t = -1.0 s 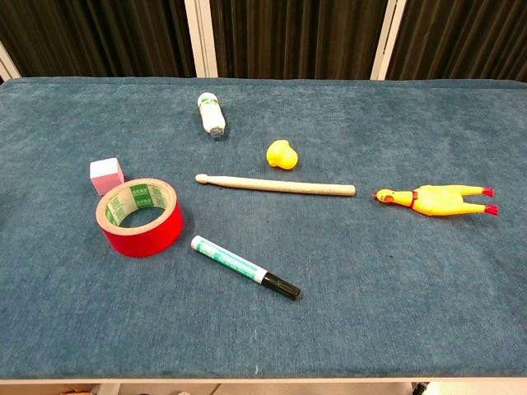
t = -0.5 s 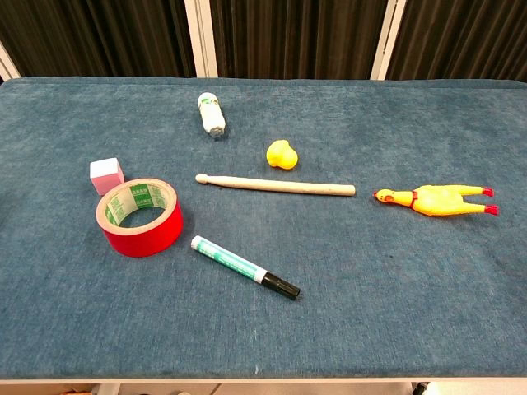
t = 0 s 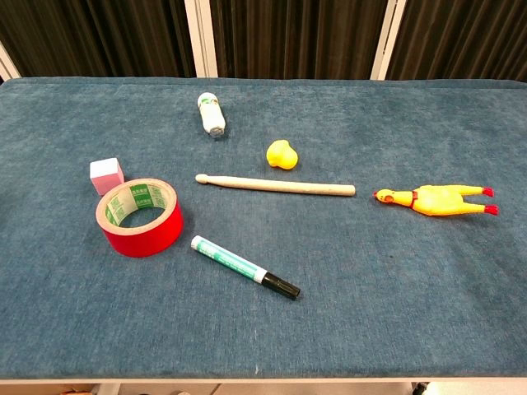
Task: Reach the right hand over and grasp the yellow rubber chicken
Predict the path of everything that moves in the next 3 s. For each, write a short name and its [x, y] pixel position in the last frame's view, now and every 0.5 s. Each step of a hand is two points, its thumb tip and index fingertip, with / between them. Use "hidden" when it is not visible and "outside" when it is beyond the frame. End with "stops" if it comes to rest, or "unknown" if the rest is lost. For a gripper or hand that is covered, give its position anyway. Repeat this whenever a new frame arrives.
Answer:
yellow rubber chicken: [437, 200] [437, 200] [437, 200] [437, 200] [437, 199] [436, 190] [442, 158]
black and silver robot hand: outside [487, 227]/[451, 153] [455, 224]/[431, 172] [432, 218]/[417, 183] [420, 217]/[410, 188] [416, 202]/[412, 179] [421, 171]/[417, 146]

